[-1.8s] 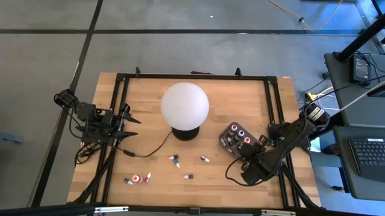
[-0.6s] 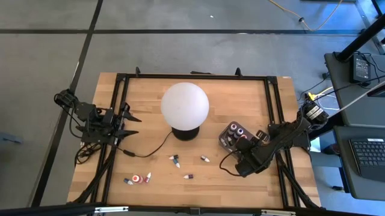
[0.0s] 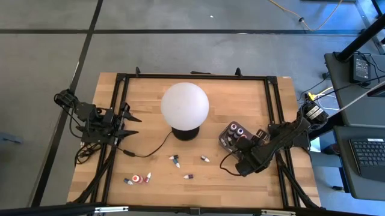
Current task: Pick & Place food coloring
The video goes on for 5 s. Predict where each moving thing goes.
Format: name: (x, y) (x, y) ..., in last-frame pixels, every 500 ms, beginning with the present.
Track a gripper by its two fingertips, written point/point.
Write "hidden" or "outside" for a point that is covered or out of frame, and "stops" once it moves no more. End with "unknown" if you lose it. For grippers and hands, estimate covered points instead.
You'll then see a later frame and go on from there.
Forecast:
robot's right gripper: (249, 146)/(253, 140) (252, 142)/(257, 136) (237, 148)/(240, 142) (233, 149)/(237, 143) (235, 145)/(239, 139) (236, 144)/(240, 139) (236, 145)/(239, 139) (212, 151)/(215, 144) (205, 162)/(206, 155) (205, 163)/(206, 156) (206, 160)/(206, 157)

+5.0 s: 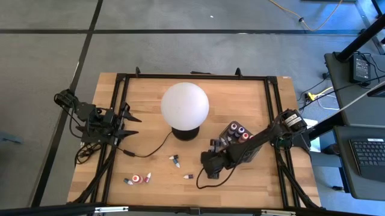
small purple dropper bottle: (188, 176) (188, 176) (188, 176) (188, 176) (188, 176) (188, 176) (188, 176) (188, 176) (188, 176) (194, 166) hidden
robot's right gripper: (206, 160)/(206, 157) (221, 148)/(222, 145) (231, 145)/(233, 142) (230, 146)/(231, 143) (230, 146)/(232, 143) (224, 145)/(226, 141) (194, 169)/(194, 161) (191, 180)/(190, 170) (191, 179)/(190, 173) (193, 172)/(193, 169) (227, 144)/(229, 141)

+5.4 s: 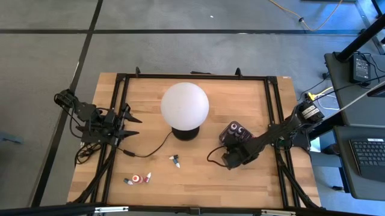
robot's left gripper: (142, 123)/(140, 133) (142, 123)/(140, 133) (142, 123)/(140, 133) (142, 123)/(139, 132) (142, 125)/(138, 134) (151, 142)/(148, 150) (151, 169)/(150, 177) (145, 172)/(146, 180) (138, 172)/(140, 180) (134, 176)/(135, 183) (135, 177)/(136, 184)
robot's right gripper: (230, 144)/(232, 142) (230, 145)/(232, 142) (226, 143)/(229, 138) (200, 158)/(200, 152) (199, 161)/(199, 155) (201, 150)/(201, 144) stops

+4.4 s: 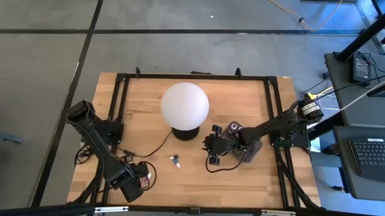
large red bottle with white cap: (141, 179) (142, 180) (142, 180) hidden (191, 162) hidden hidden hidden hidden hidden (192, 163)
small red dropper bottle: (148, 178) (148, 178) (149, 178) hidden (156, 176) (155, 176) (155, 176) (155, 176) (155, 176) (155, 176) hidden
robot's left gripper: (134, 175)/(136, 183) (135, 177)/(136, 184) (134, 178)/(135, 184) (142, 175)/(142, 180) (180, 161)/(179, 166) (192, 159)/(190, 163) (191, 160)/(189, 165) (191, 160)/(190, 166) (194, 159)/(192, 167) (190, 156)/(187, 166) (180, 160)/(177, 170)
robot's right gripper: (202, 149)/(203, 143) (202, 149)/(203, 143) (202, 149)/(203, 143) (203, 149)/(204, 143) (218, 151)/(218, 144) (225, 152)/(225, 146) (225, 152)/(225, 146) (225, 152)/(225, 146) (225, 152)/(225, 146) (217, 151)/(217, 145) (200, 163)/(199, 157)

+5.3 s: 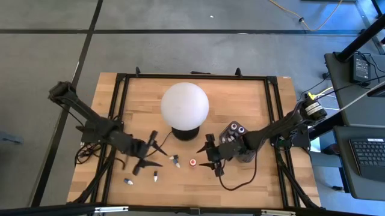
robot's left gripper: (168, 156)/(163, 166) (158, 145)/(154, 155) stops
robot's right gripper: (199, 165)/(196, 153) (197, 163)/(195, 150) (193, 170)/(190, 159) (194, 170)/(190, 159) (193, 167)/(191, 160) (198, 164)/(197, 159) (238, 150)/(240, 145) (252, 148)/(255, 144) (253, 147)/(258, 142) (255, 148)/(261, 142) (245, 149)/(253, 141)

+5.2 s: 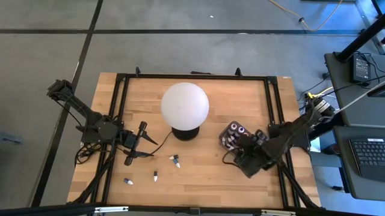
small blue dropper bottle: (128, 181) (128, 181) (128, 181) (128, 181) (128, 181) hidden hidden hidden hidden (185, 167) (199, 162)
robot's left gripper: (158, 145)/(154, 155) (158, 145)/(154, 155) (158, 145)/(154, 155) (158, 147)/(154, 157) (158, 147)/(155, 156) (142, 178)/(139, 185) (130, 180)/(128, 185) (131, 178)/(130, 182) (148, 182)/(147, 185) (191, 167)/(190, 170) (204, 161)/(202, 165)
robot's right gripper: (238, 149)/(245, 141) (237, 145)/(244, 138) (236, 146)/(243, 138) (230, 147)/(234, 137) (228, 147)/(231, 136) (226, 141)/(229, 131) (226, 141)/(229, 131) (226, 141)/(229, 131) (226, 141)/(229, 131) (217, 150)/(219, 139) (206, 166)/(204, 154)

